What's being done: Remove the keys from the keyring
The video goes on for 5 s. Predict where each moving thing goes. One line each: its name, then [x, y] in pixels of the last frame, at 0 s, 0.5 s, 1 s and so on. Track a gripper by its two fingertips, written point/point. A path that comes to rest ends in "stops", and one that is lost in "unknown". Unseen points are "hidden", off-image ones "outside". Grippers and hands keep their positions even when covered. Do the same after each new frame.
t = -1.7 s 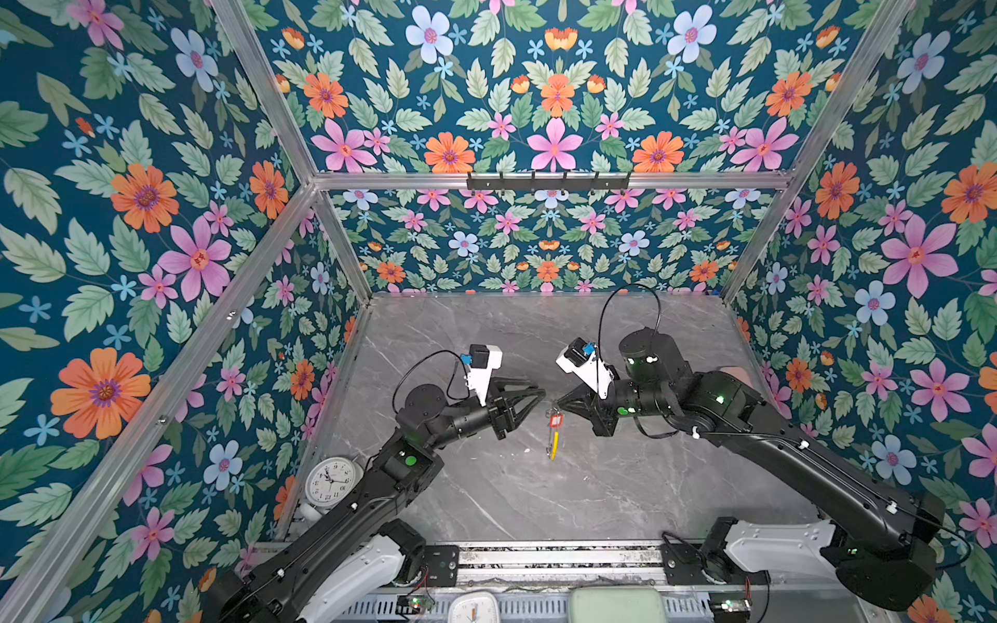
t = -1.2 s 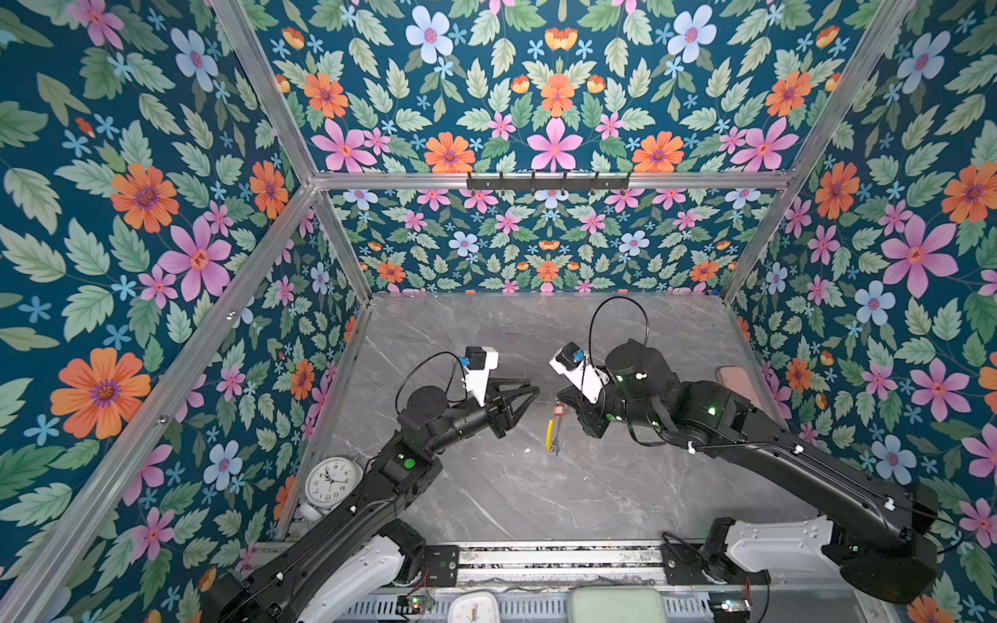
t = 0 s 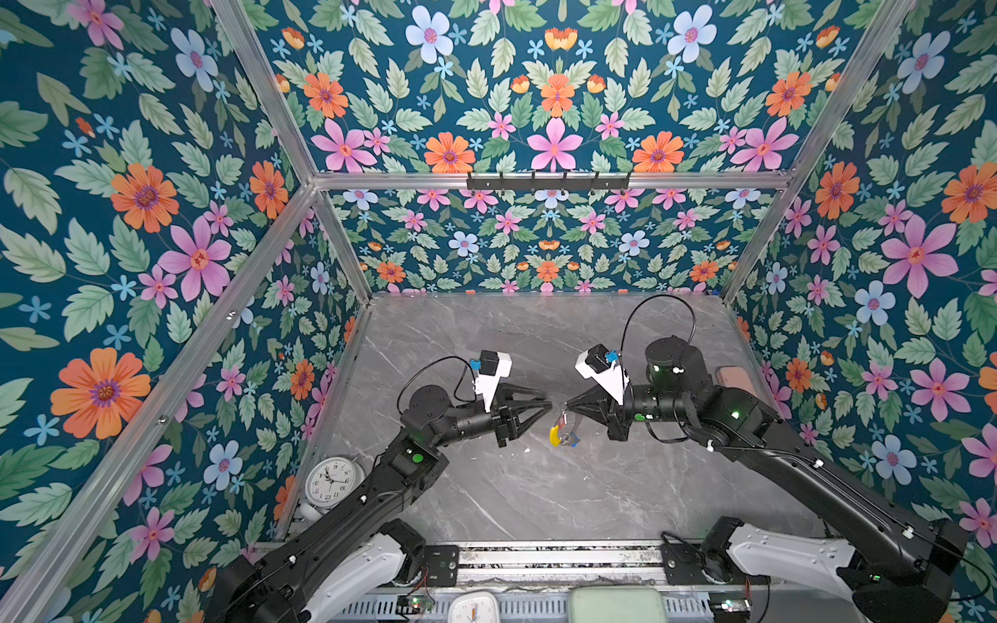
metal keyring with yellow sleeve: [562, 427] [561, 430] [559, 433] [554, 436] [552, 436] [555, 419] [555, 405] [551, 408] [552, 416] [557, 424] [558, 428]
key with red tag: [564, 419] [561, 425] [559, 427] [559, 424] [558, 422] [552, 408] [549, 396] [548, 395] [555, 403] [561, 410] [563, 415]
robot's left gripper: [546, 394]/[550, 404] [553, 401]/[555, 408] [554, 402]/[555, 411] [555, 403]/[557, 409] [556, 405]/[556, 405] [547, 390]/[547, 390] [544, 377]/[544, 377] [543, 375]/[543, 375] [537, 374]/[542, 385] [548, 391]/[553, 402] [558, 398]/[561, 405]
robot's right gripper: [568, 407]/[568, 406] [562, 416]/[562, 416] [563, 411]/[563, 411] [562, 409]/[562, 408] [561, 406]/[561, 404] [562, 387]/[563, 374] [553, 379]/[552, 372] [553, 377]/[552, 374] [556, 382]/[556, 382] [564, 397]/[564, 397] [566, 403]/[566, 403]

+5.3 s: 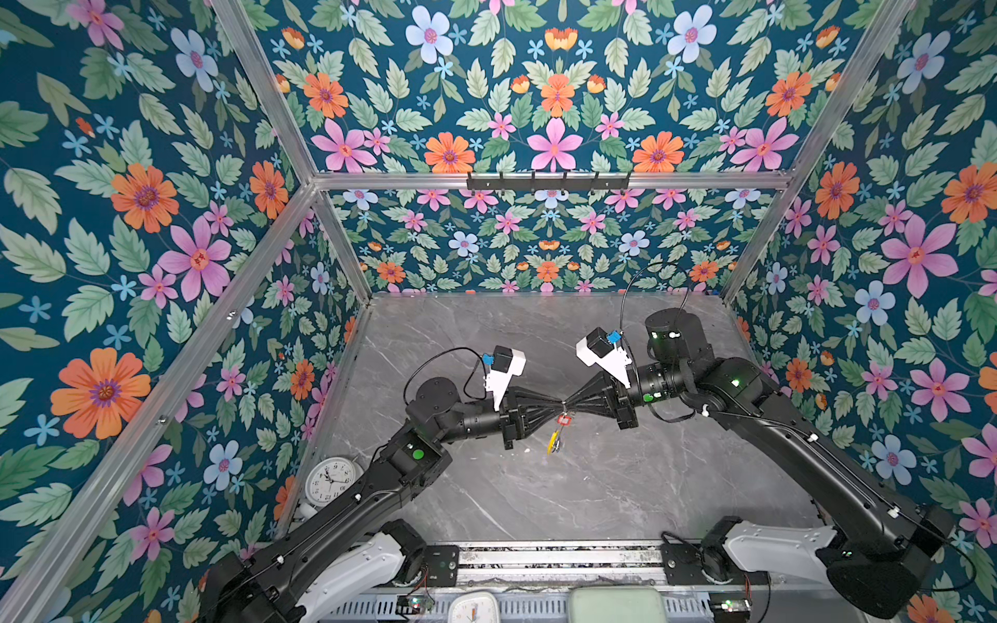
metal keyring with yellow sleeve: [558, 430] [559, 431] [558, 423] [559, 408] [558, 410] [555, 416] [551, 419] [551, 417] [564, 428] stops
key with red tag: [564, 417] [564, 421] [558, 410] [555, 399] [555, 400] [553, 402] [556, 402] [559, 410] [562, 422] stops
robot's left gripper: [560, 402]/[562, 406] [561, 405]/[561, 405] [552, 392]/[552, 392] [549, 383]/[550, 383] [548, 384]/[548, 384] [548, 385]/[548, 385] [543, 379]/[546, 393] [547, 381]/[552, 391] [553, 395]/[557, 402] [556, 403]/[558, 408] [558, 405]/[560, 409]
robot's right gripper: [567, 405]/[567, 405] [567, 406]/[567, 401] [570, 393]/[572, 377] [559, 377]/[561, 367] [554, 384]/[554, 378] [557, 384]/[557, 380] [558, 384]/[558, 384] [559, 390]/[559, 390] [562, 403]/[562, 403] stops

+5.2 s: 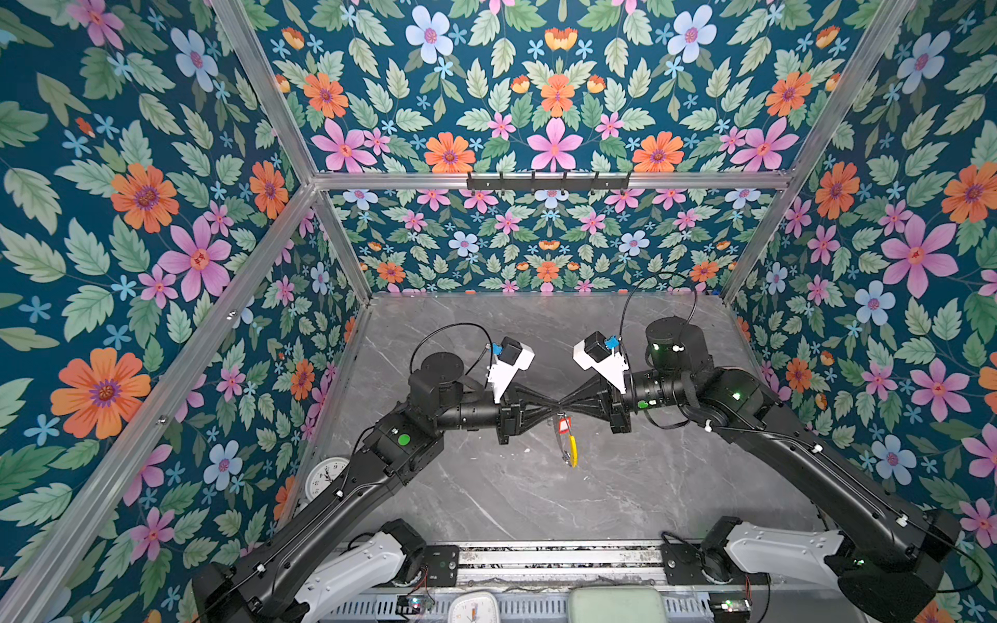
metal keyring with yellow sleeve: [564, 436] [564, 435] [551, 407] [553, 400] [547, 403] [545, 402] [544, 400] [541, 401] [538, 414] [546, 428] [542, 432]
key with red tag: [564, 422] [559, 421] [550, 397] [551, 397] [549, 392] [548, 388] [547, 387] [545, 389] [542, 403] [545, 415] [546, 417]
robot's left gripper: [559, 405]/[560, 408] [557, 404]/[557, 404] [546, 385]/[546, 385] [542, 379]/[542, 380] [542, 377]/[542, 377] [542, 376]/[542, 376] [537, 373]/[538, 373] [536, 374]/[536, 374] [534, 390]/[534, 390] [537, 398]/[537, 398] [538, 400]/[538, 400]
robot's right gripper: [562, 405]/[562, 404] [562, 409]/[564, 392] [565, 407]/[575, 386] [555, 408]/[565, 392] [555, 399]/[556, 399] [554, 399]/[554, 398] [552, 400]/[553, 398] [543, 407]/[548, 399] [564, 404]/[572, 385] [553, 401]/[554, 387] [547, 401]/[546, 395]

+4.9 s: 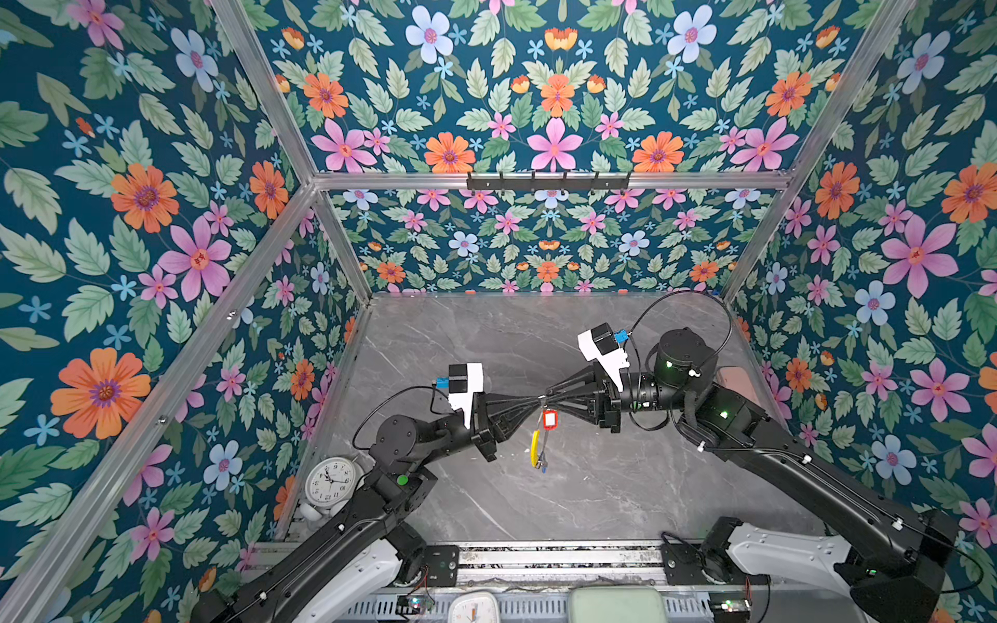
metal keyring with yellow sleeve: [539, 435] [546, 432] [551, 432] [556, 431] [556, 431] [552, 431] [549, 426] [550, 416] stops
key with red tag: [550, 417] [546, 417] [555, 419] [562, 419] [562, 417] [563, 416] [559, 410] [551, 401] stops
robot's left gripper: [538, 400]/[538, 400] [538, 400]/[538, 400] [537, 389]/[541, 405] [551, 392]/[556, 405] [555, 400]/[559, 408] [559, 403]/[560, 406] [555, 402]/[555, 402] [544, 383]/[544, 383] stops
robot's right gripper: [547, 401]/[547, 393] [546, 399]/[546, 399] [552, 398]/[552, 398] [562, 401]/[562, 401] [562, 401]/[563, 401] [561, 400]/[561, 400] [564, 403]/[568, 387] [569, 400]/[577, 380] [557, 402]/[565, 382] [551, 403]/[556, 388] [551, 403]/[554, 393]

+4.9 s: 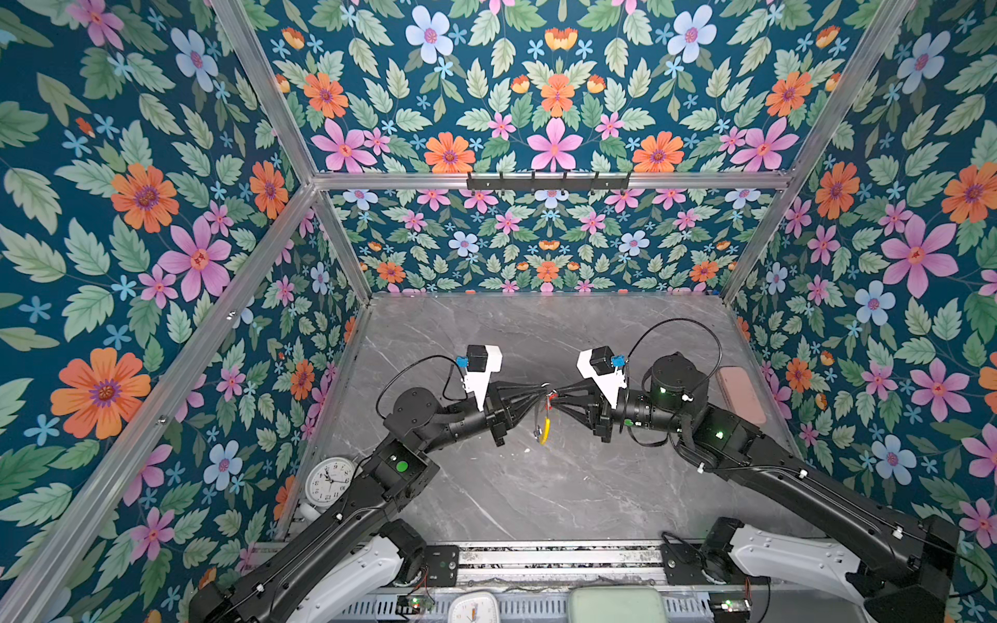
key with red tag: [551, 396] [558, 396] [559, 400] [560, 402] [560, 404] [558, 410] [554, 412] stops
robot's right gripper: [551, 402]/[554, 394] [550, 402]/[554, 391] [553, 402]/[554, 401] [556, 399]/[556, 398] [553, 399]/[554, 398] [550, 403]/[551, 403] [547, 406]/[548, 406] [542, 421]/[542, 420] [560, 420]/[562, 401] [563, 397]/[563, 377] [551, 403]/[549, 392]

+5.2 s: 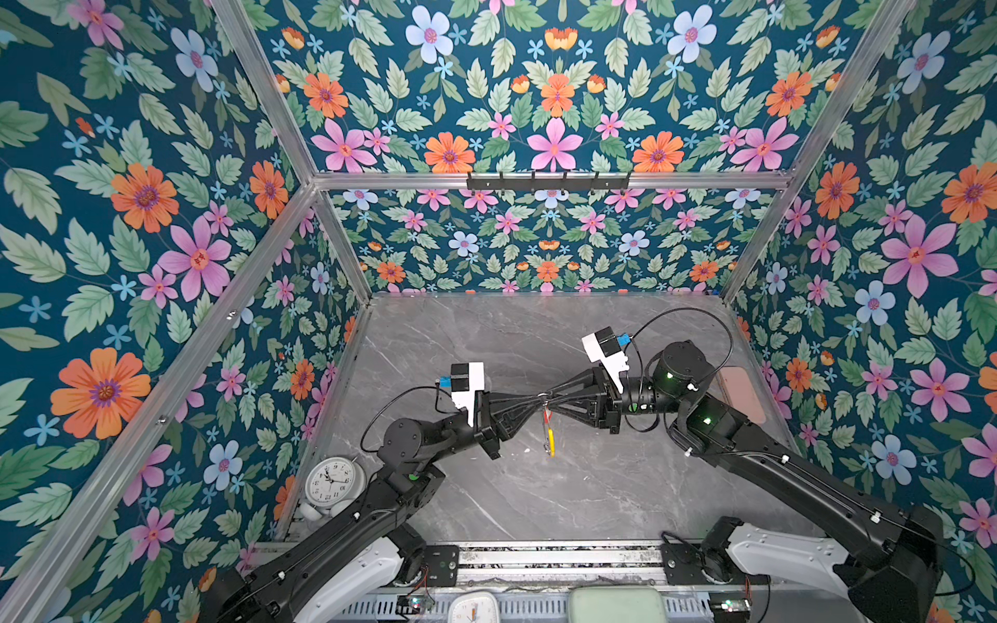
robot's left gripper: [540, 398]/[540, 398] [540, 396]/[540, 397] [536, 390]/[540, 405] [548, 390]/[554, 402] [559, 403]/[561, 411] [561, 407]/[562, 410] [559, 407]/[559, 408] [553, 408]/[553, 409] [548, 398]/[548, 399] stops
robot's right gripper: [548, 403]/[547, 394] [546, 400]/[546, 398] [554, 402]/[554, 402] [566, 410]/[566, 409] [565, 413]/[565, 413] [564, 413]/[565, 413] [562, 411]/[563, 408] [569, 410]/[573, 393] [561, 407]/[562, 390] [555, 407]/[555, 401] [555, 404]/[555, 404]

